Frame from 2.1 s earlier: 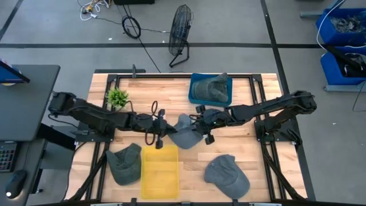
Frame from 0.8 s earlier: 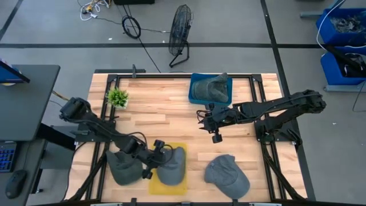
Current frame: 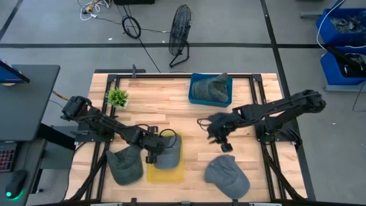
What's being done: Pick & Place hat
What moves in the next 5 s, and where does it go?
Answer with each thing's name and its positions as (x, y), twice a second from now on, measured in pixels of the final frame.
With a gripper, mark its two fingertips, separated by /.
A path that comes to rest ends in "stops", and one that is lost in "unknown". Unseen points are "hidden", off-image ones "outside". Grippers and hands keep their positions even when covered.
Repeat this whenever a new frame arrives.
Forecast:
gray baseball cap: (227, 176) (227, 176) (227, 176) (228, 177) (223, 173) (217, 168) (212, 163) (206, 158) (205, 154) (208, 142) (202, 141)
robot's left gripper: (160, 144)/(159, 151) (168, 144)/(167, 151) (170, 144)/(169, 152) (170, 144)/(169, 152) (170, 144)/(169, 152) (177, 146)/(178, 154) (188, 144)/(190, 150) (190, 146)/(192, 152) (190, 146)/(192, 152) (195, 147)/(196, 153) (199, 139)/(198, 147)
robot's right gripper: (210, 144)/(208, 140) (225, 167)/(223, 163) (232, 179)/(231, 174) (229, 175)/(229, 174) (225, 168)/(225, 168) (220, 163)/(220, 163) (210, 151)/(210, 151) (211, 165)/(208, 160) (211, 161)/(207, 156) (209, 149)/(209, 148) (202, 144)/(202, 144)

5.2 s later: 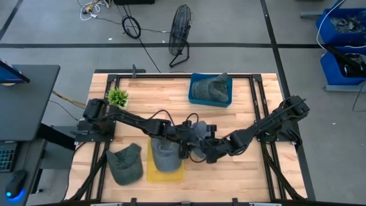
gray baseball cap: (167, 153) (167, 153) (167, 153) (167, 153) (167, 153) (167, 153) (167, 153) (170, 152) (175, 149) stops
gray baseball cap: (200, 140) (201, 141) (201, 140) (196, 140) (186, 145) (166, 161) (169, 159) (173, 157) (179, 153) stops
yellow plastic tray: (165, 157) (165, 157) (165, 157) (165, 157) (165, 157) (165, 157) (166, 157) (169, 156) (176, 152) stops
robot's left gripper: (198, 140)/(198, 147) (201, 136)/(201, 141) (198, 139)/(198, 144) (197, 141)/(197, 141) (184, 143)/(184, 143) (155, 158)/(155, 158) (167, 157)/(167, 157) (171, 158)/(171, 158) (174, 153)/(173, 156) (170, 152)/(170, 155) (172, 147)/(172, 148)
robot's right gripper: (200, 142)/(200, 142) (200, 142)/(200, 142) (200, 141)/(200, 141) (200, 142)/(200, 141) (210, 137)/(210, 132) (210, 138)/(211, 133) (207, 139)/(207, 134) (200, 142)/(200, 137) (185, 146)/(185, 146) stops

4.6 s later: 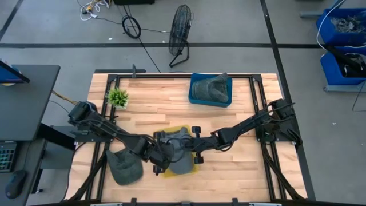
gray baseball cap: (176, 148) (177, 149) (170, 148) (168, 148) (168, 148) (168, 148) hidden hidden hidden hidden (168, 148)
gray baseball cap: (180, 152) (181, 152) (173, 152) stops
dark green baseball cap: (125, 165) (125, 165) (125, 165) (125, 165) (128, 166) (130, 168) (141, 165) (156, 158) (171, 152) (180, 147) (181, 143)
robot's left gripper: (168, 150)/(168, 153) (172, 147)/(172, 148) (158, 151)/(158, 152) (150, 157)/(150, 157) (123, 159)/(127, 165) (122, 163)/(127, 169) (134, 173)/(134, 174) (143, 156)/(143, 157) (170, 148)/(170, 149) (178, 147)/(178, 148) (182, 137)/(182, 138)
robot's right gripper: (186, 146)/(186, 146) (186, 148)/(186, 148) (185, 147)/(185, 147) (189, 143)/(189, 143) (190, 143)/(190, 143) (190, 143)/(190, 143) (190, 144)/(190, 143) (179, 149)/(178, 143) (177, 153)/(174, 145) (184, 147)/(181, 140) (184, 141)/(182, 136)

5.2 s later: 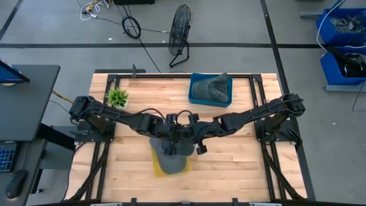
dark green baseball cap: (180, 141) (187, 130) (206, 95) (211, 84) (211, 87) (213, 88) (213, 89) (214, 89) (215, 90) (218, 94) (218, 94)
dark green baseball cap: (211, 89) (211, 89) (211, 89) (211, 89) (212, 90) (213, 91) (213, 91) (213, 91) (214, 93) (216, 97) (216, 97)
teal plastic bin: (210, 90) (210, 90) (210, 90) (210, 90) (212, 91) (213, 91) (213, 92) (213, 92) (214, 94) (216, 97) (216, 97)
robot's left gripper: (182, 134)/(182, 135) (180, 123)/(181, 129) (173, 113)/(175, 118) (172, 112)/(174, 118) (169, 113)/(172, 118) (168, 113)/(171, 118) (168, 113)/(171, 118) (168, 113)/(171, 118) (168, 113)/(171, 118) (155, 102)/(159, 107) (141, 111)/(144, 115)
robot's right gripper: (185, 138)/(185, 137) (192, 128)/(192, 128) (219, 84)/(219, 84) (206, 87)/(206, 87) (209, 88)/(210, 88) (210, 90)/(212, 89) (212, 74)/(216, 71) (213, 90)/(213, 90) (212, 90)/(212, 89) (222, 83)/(223, 82) (233, 110)/(233, 110)

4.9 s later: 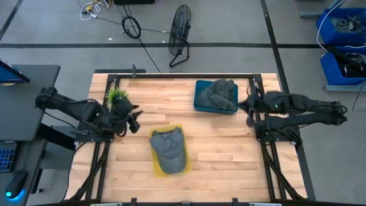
robot's left gripper: (139, 106)/(143, 111) (138, 111)/(140, 117) (139, 119)/(140, 125) (139, 122)/(138, 127) (141, 127)/(140, 133) stops
robot's right gripper: (233, 104)/(234, 104) (232, 116)/(232, 116) (226, 122)/(226, 122) (227, 125)/(227, 124) stops

